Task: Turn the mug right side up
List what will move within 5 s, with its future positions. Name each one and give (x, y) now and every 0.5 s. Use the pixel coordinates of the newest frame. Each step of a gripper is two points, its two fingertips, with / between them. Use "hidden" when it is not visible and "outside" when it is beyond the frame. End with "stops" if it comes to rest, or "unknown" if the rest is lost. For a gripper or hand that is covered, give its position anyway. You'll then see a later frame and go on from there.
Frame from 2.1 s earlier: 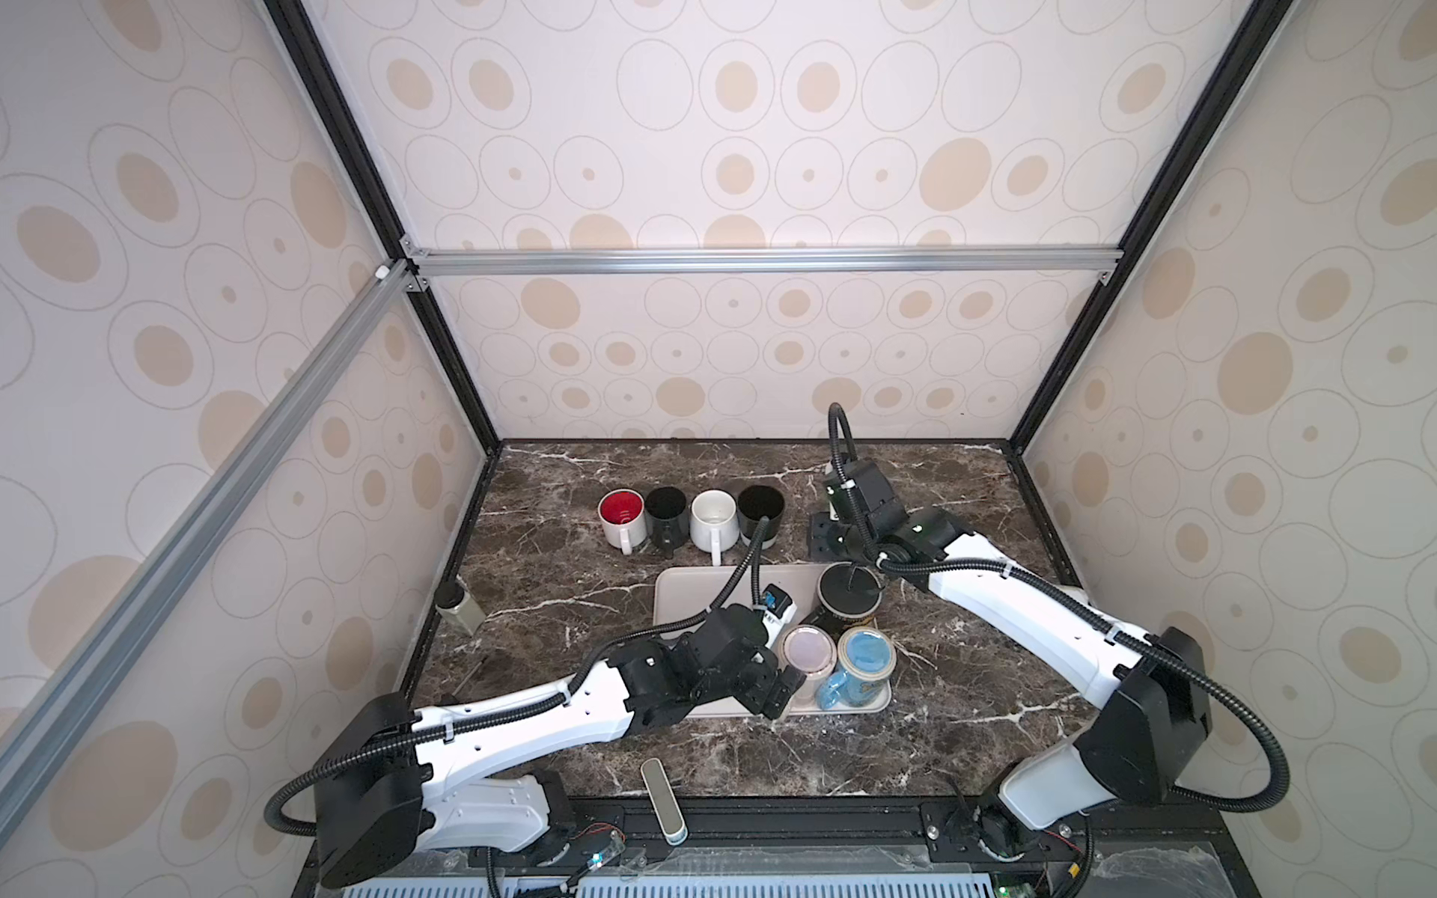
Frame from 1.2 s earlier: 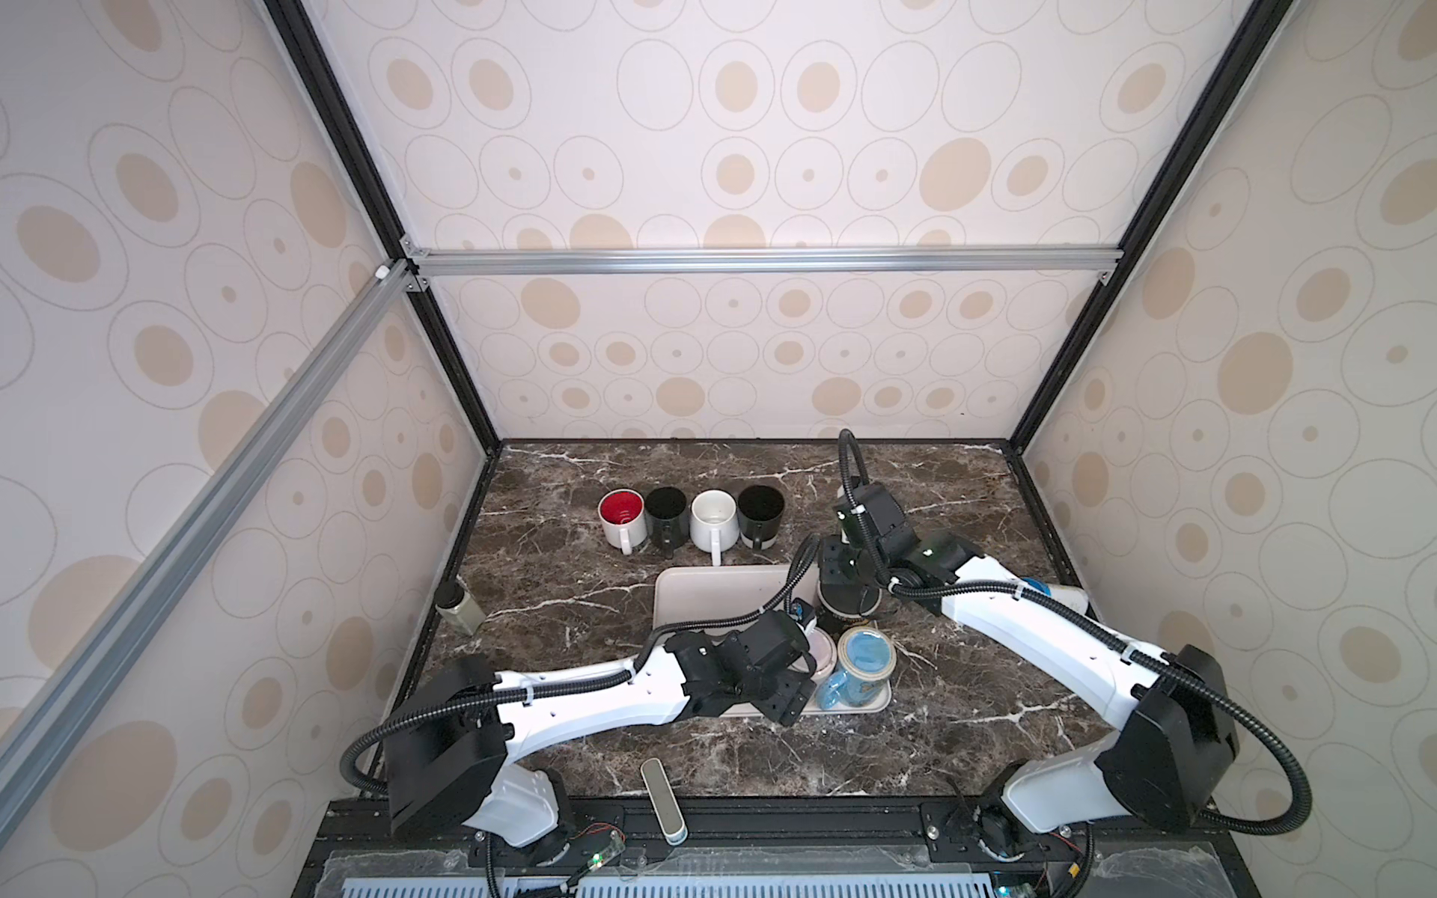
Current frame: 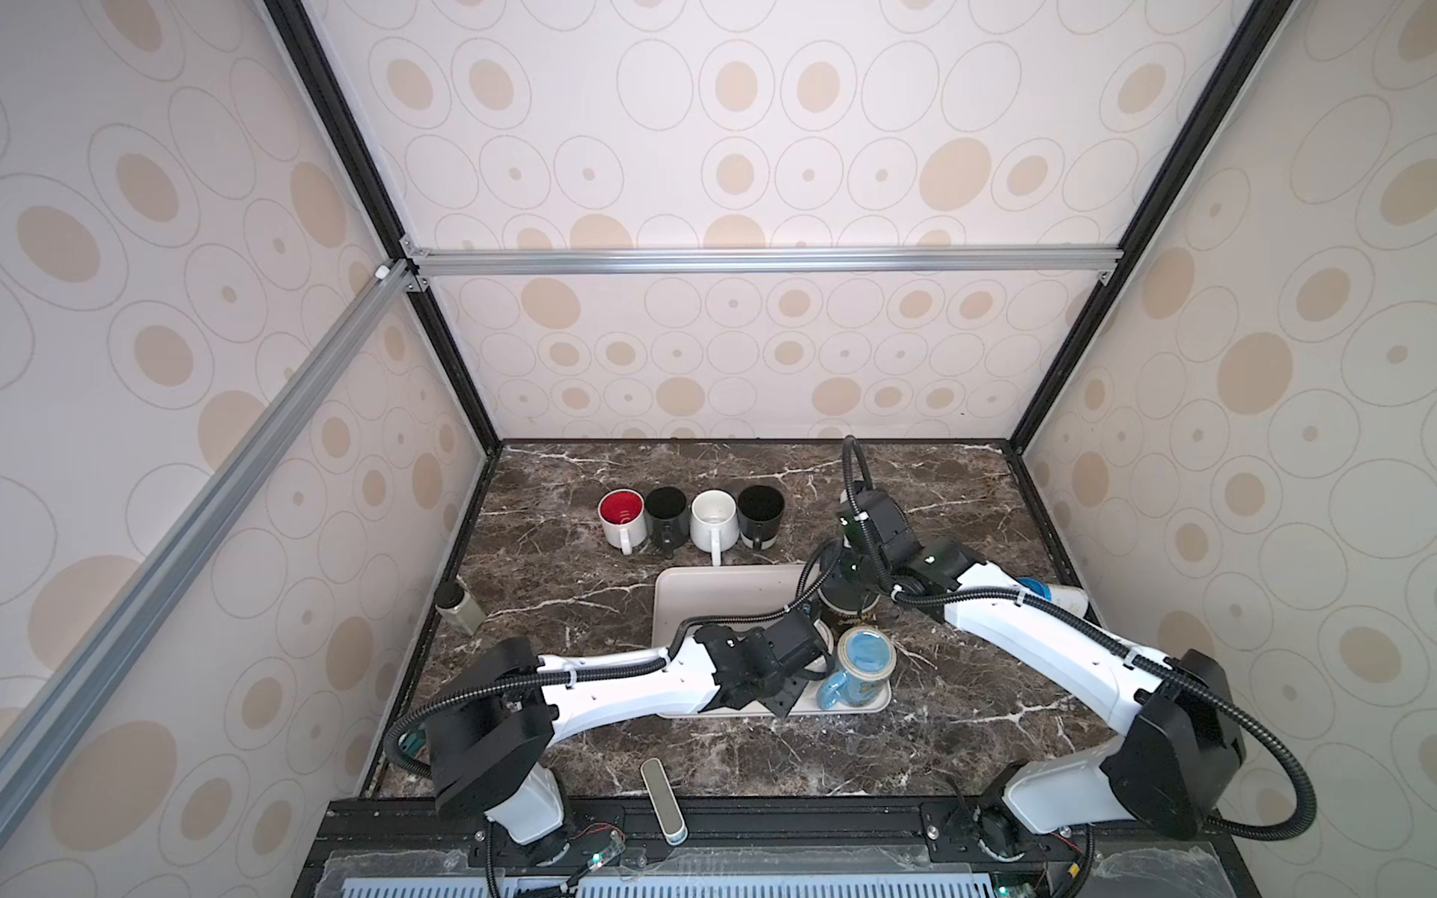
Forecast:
pale pink mug: (806, 660) (806, 658) (806, 657) (805, 653) (799, 642) (760, 543) (729, 456) (716, 424) (726, 428) (735, 432) (740, 433)
robot's left gripper: (775, 670)/(794, 683) (779, 669)/(788, 675) (778, 668)/(789, 676) (779, 669)/(787, 674) (764, 656)/(772, 662) (729, 572)/(738, 576) (720, 486)/(728, 487) (711, 460)/(714, 458) (719, 465)/(720, 463) (730, 472)/(730, 470) (738, 474)/(739, 473)
robot's right gripper: (823, 557)/(838, 558) (821, 558)/(836, 559) (819, 557)/(833, 558) (815, 557)/(829, 558) (813, 544)/(827, 545) (821, 501)/(836, 503) (801, 503)/(814, 507) (769, 481)/(773, 484) (763, 468)/(760, 470) (749, 467)/(747, 470) (746, 470)/(744, 472)

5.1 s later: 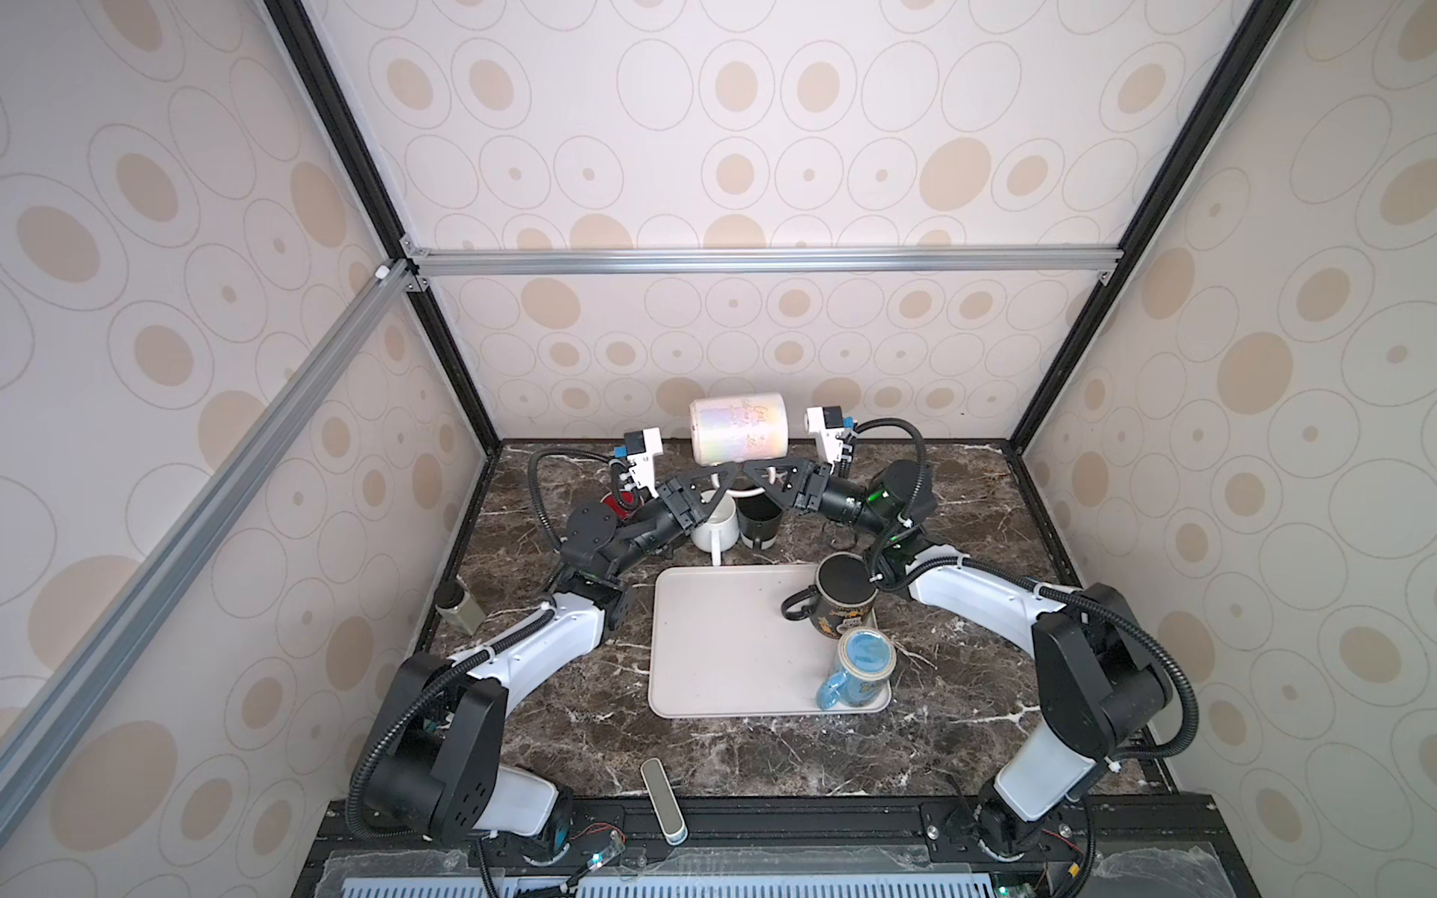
pale pink mug: (741, 433) (751, 450) (761, 467) (787, 481) (812, 496) (816, 506) (815, 516) stops
robot's left gripper: (738, 474)/(739, 472) (724, 486)/(739, 476) (689, 522)/(714, 509) (675, 519)/(715, 512) (690, 528)/(737, 529) (695, 531)/(743, 532) (686, 538)/(735, 537) (683, 547)/(732, 546) stops
robot's right gripper: (745, 470)/(744, 471) (743, 480)/(743, 483) (766, 494)/(770, 497) (815, 492)/(824, 493) (821, 517)/(830, 518) (816, 523)/(825, 524) (811, 530)/(820, 530) (810, 533)/(819, 533) (806, 539)/(814, 539) (804, 540)/(813, 540) (794, 536)/(818, 537)

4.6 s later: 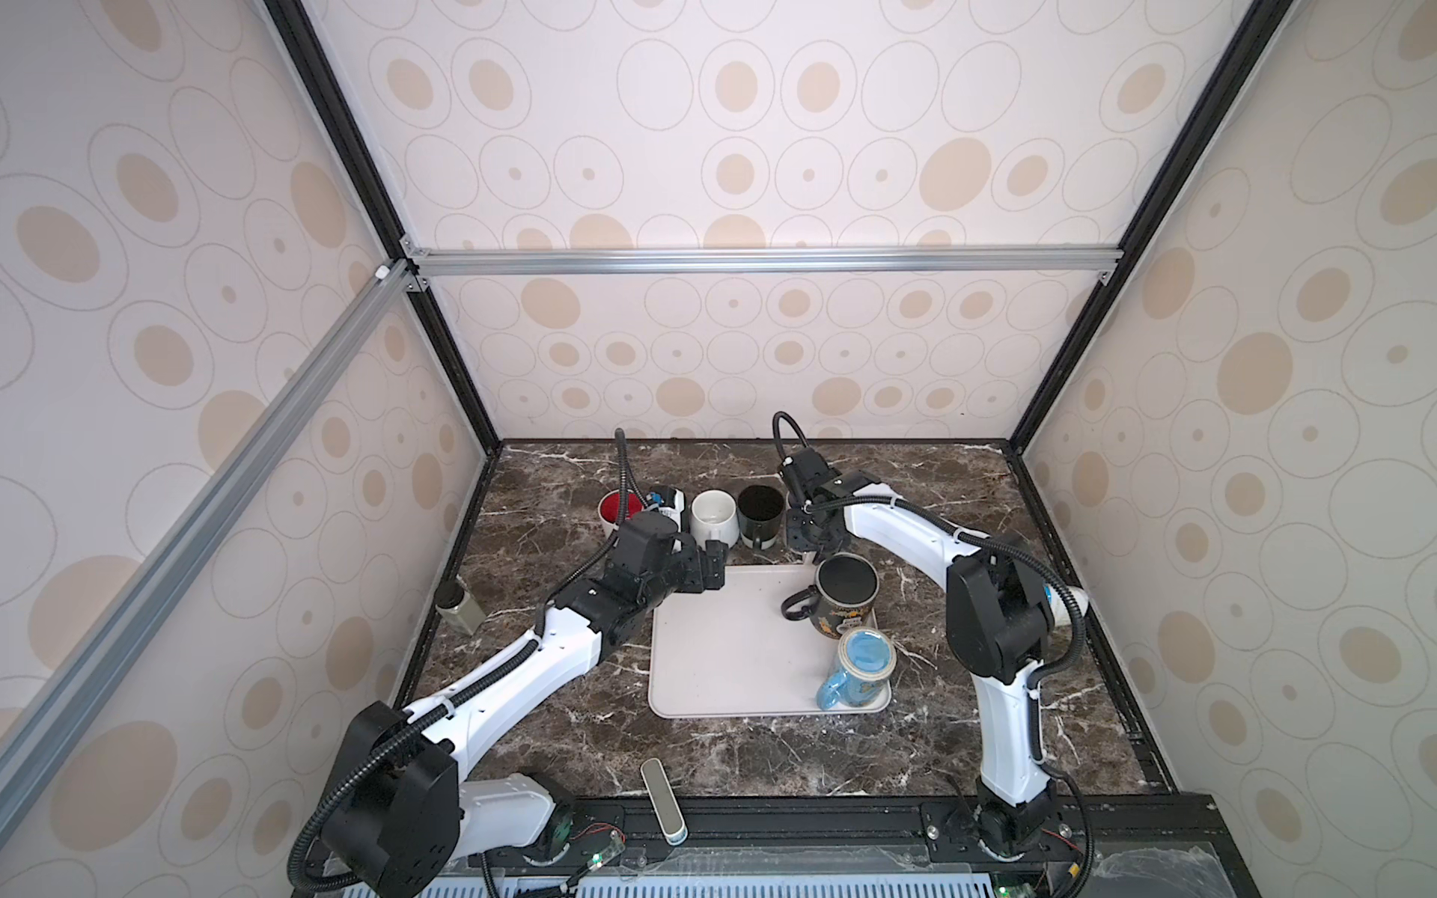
robot's left gripper: (676, 549)/(727, 547) (675, 551)/(726, 549) (674, 551)/(726, 550) (678, 552)/(730, 552) (726, 561)/(775, 573) (758, 586)/(797, 613) (798, 638)/(825, 673) (820, 652)/(844, 688) (833, 660)/(851, 686) (833, 668)/(847, 686) (836, 672)/(842, 681)
robot's right gripper: (804, 541)/(813, 541) (793, 531)/(820, 531) (811, 491)/(840, 493) (814, 495)/(842, 496) (816, 513)/(843, 514) (833, 512)/(858, 515) (840, 524)/(865, 527) (850, 541)/(875, 545) stops

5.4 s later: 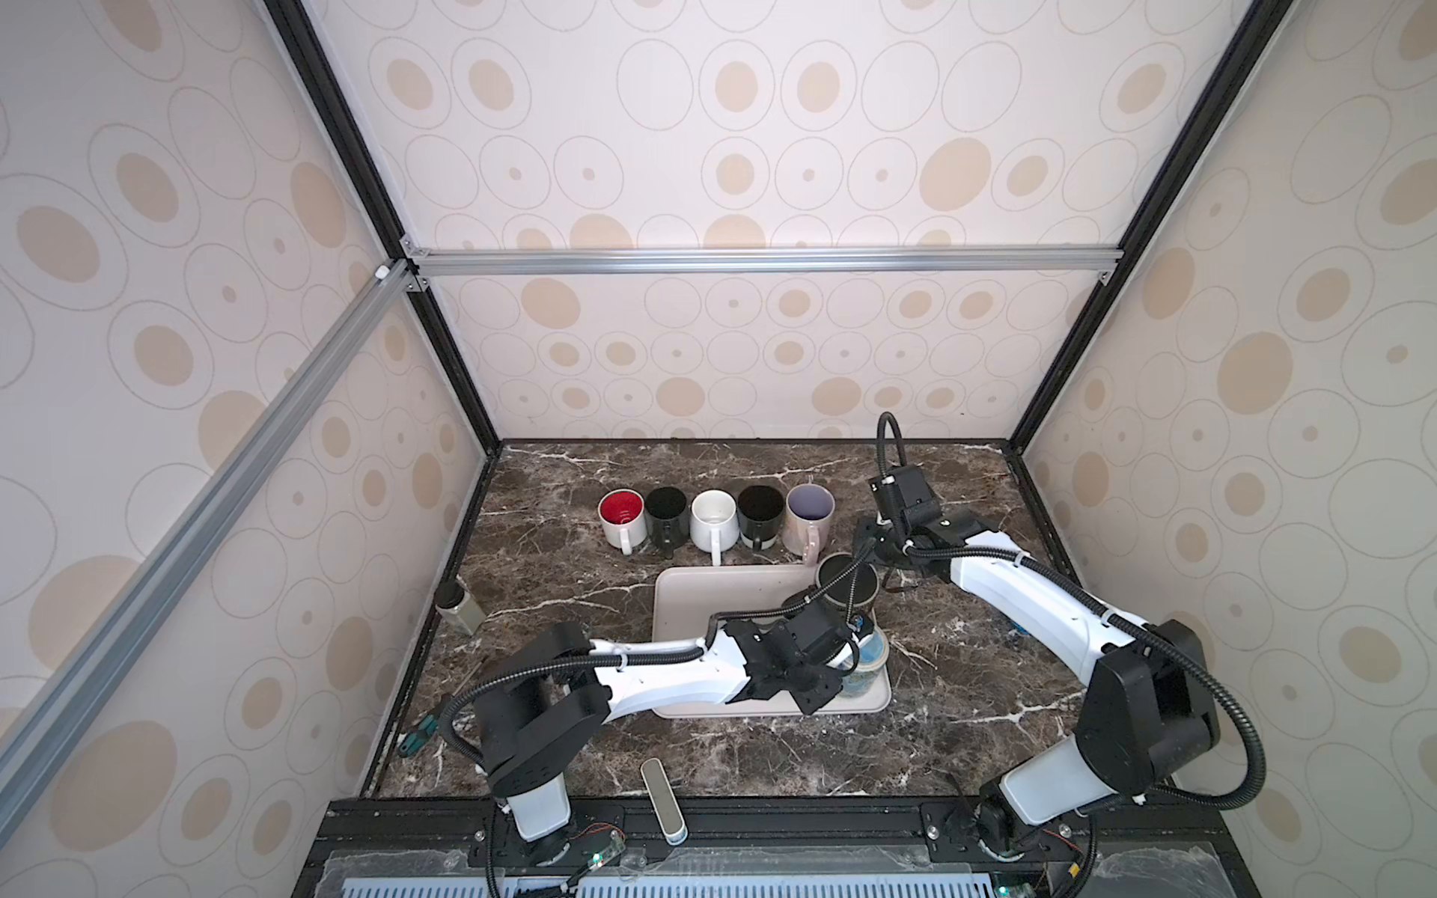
blue butterfly mug: (855, 658) (847, 628) (786, 546) (743, 496) (701, 449) (701, 449) (701, 454) (701, 458) (701, 458) (709, 458) (726, 456)
robot's left gripper: (829, 671)/(835, 679) (822, 643)/(829, 653) (767, 561)/(775, 569) (736, 525)/(744, 529) (703, 484)/(705, 487) (704, 487)/(704, 489) (707, 492)/(707, 493) (709, 495)/(708, 496) (714, 497)/(713, 497) (715, 496)/(715, 497) (688, 505)/(713, 504)
robot's right gripper: (856, 541)/(878, 546) (863, 533)/(886, 537) (869, 501)/(891, 507) (830, 506)/(846, 510) (783, 504)/(789, 508) (761, 505)/(760, 502) (745, 497)/(743, 492) (722, 494)/(721, 492) (718, 493)/(718, 493) (717, 492)/(717, 492) (731, 492)/(733, 493)

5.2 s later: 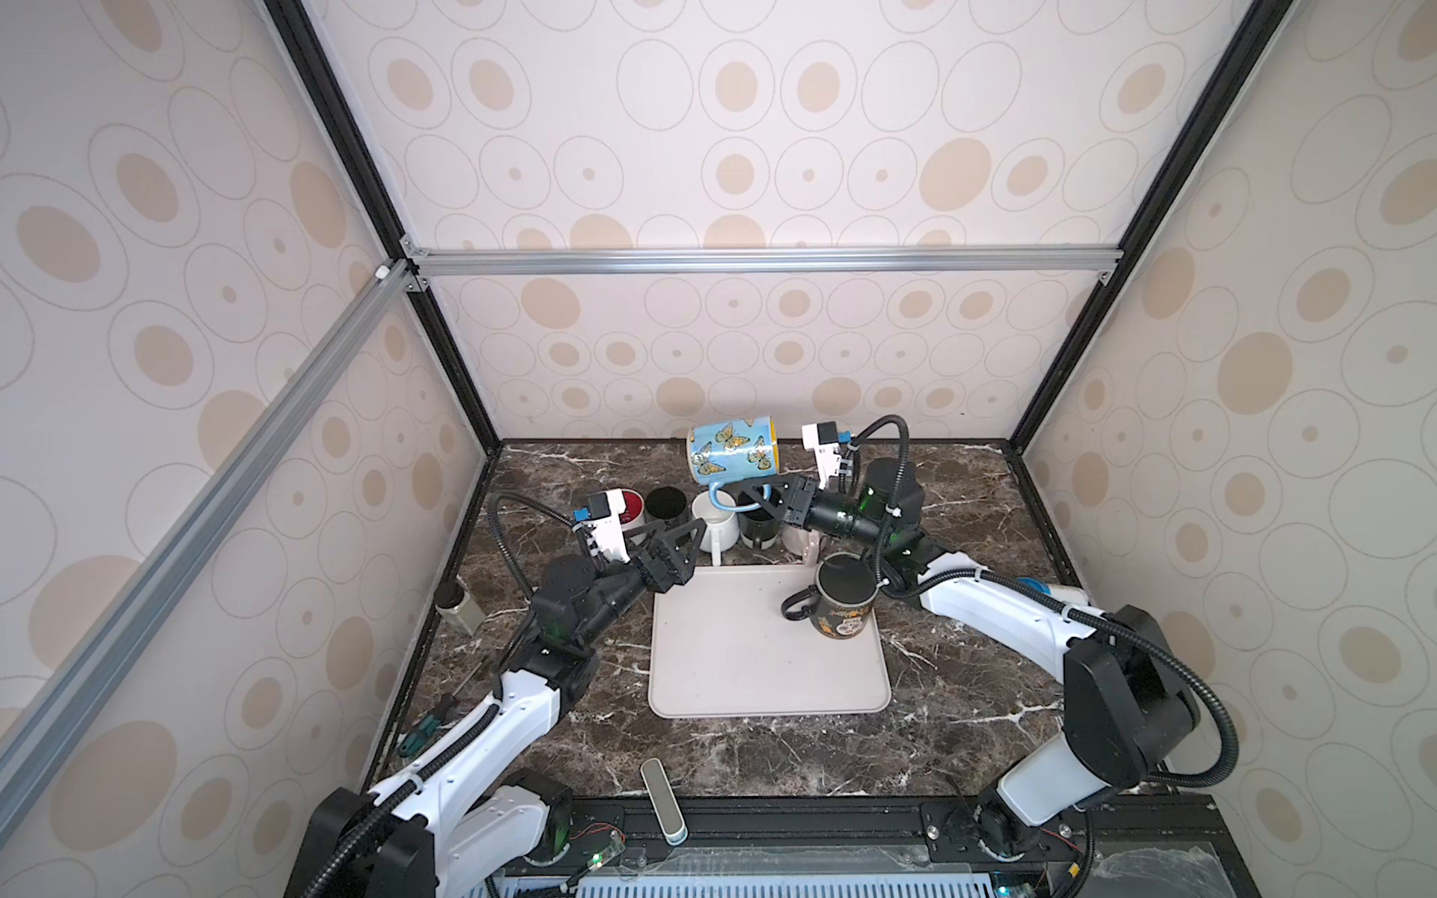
blue butterfly mug: (734, 456) (804, 449) (873, 457) (896, 486) (875, 510) (861, 519) stops
robot's left gripper: (669, 524)/(703, 523) (671, 520)/(716, 524) (697, 537)/(746, 549) (701, 540)/(750, 552) (705, 539)/(753, 549) (706, 542)/(754, 551) stops
robot's right gripper: (744, 486)/(746, 487) (803, 476)/(810, 477) (886, 482)/(895, 483) (894, 510)/(903, 510) (868, 536)/(877, 536) (861, 539)/(869, 539) (858, 541)/(867, 541) (857, 538)/(865, 538) (854, 541)/(862, 541) (847, 539)/(860, 539) (849, 529)/(863, 529)

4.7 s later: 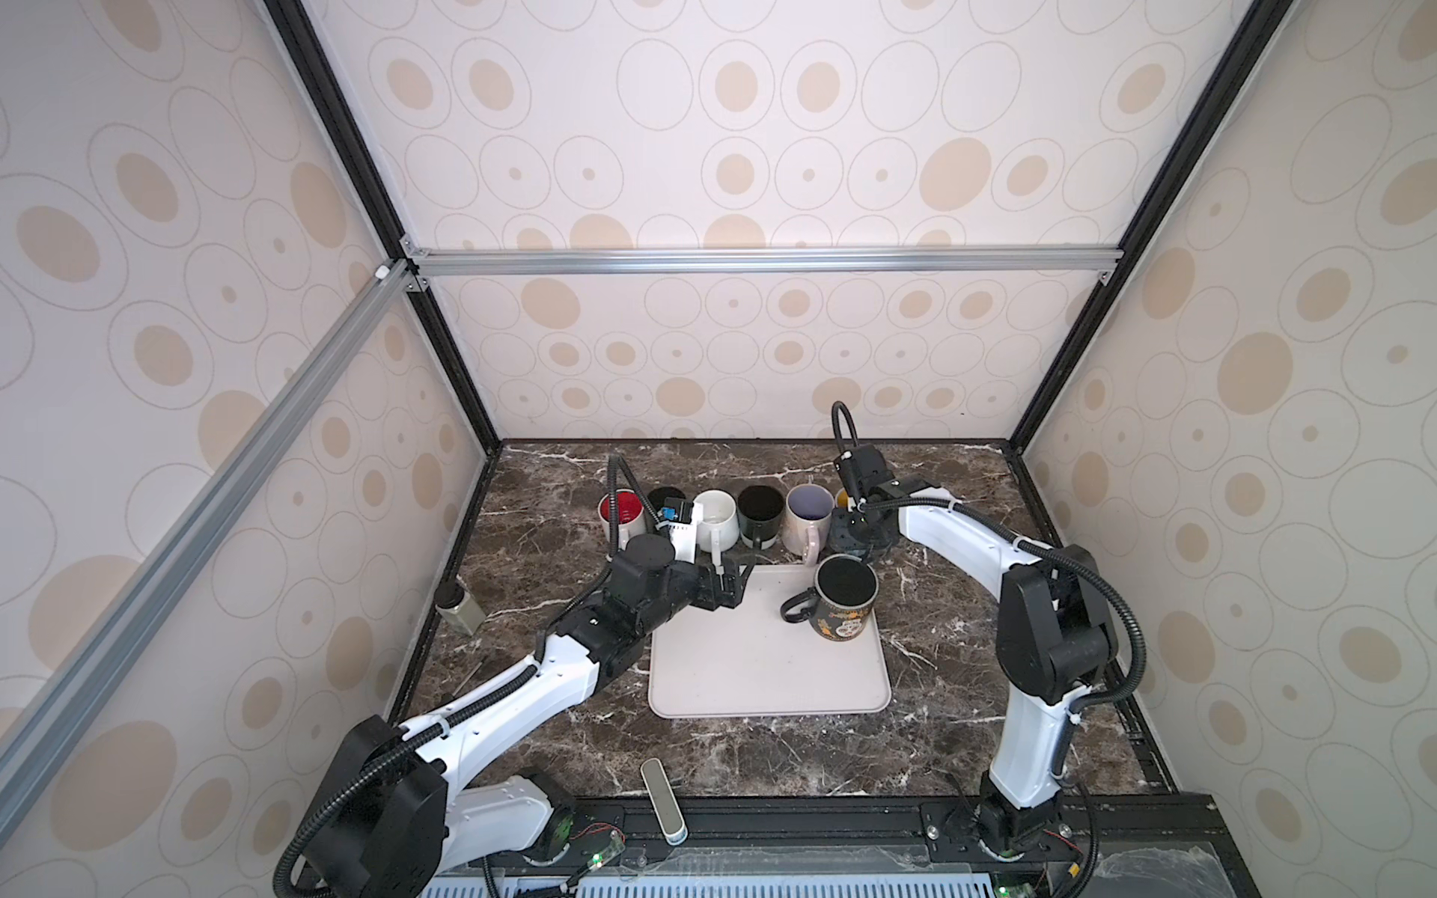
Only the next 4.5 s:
robot's left gripper: (706, 550)/(754, 558) (695, 551)/(745, 557) (685, 552)/(737, 557) (718, 561)/(767, 576) (757, 574)/(793, 600) (785, 590)/(812, 613) (799, 608)/(816, 624) (808, 613)/(824, 628) (807, 607)/(820, 620) (815, 612)/(820, 617)
robot's right gripper: (845, 538)/(859, 537) (859, 504)/(875, 504) (828, 493)/(843, 492) (816, 505)/(833, 503) (834, 502)/(855, 499) (840, 503)/(860, 500) (837, 507)/(856, 504) (843, 513)/(861, 510) stops

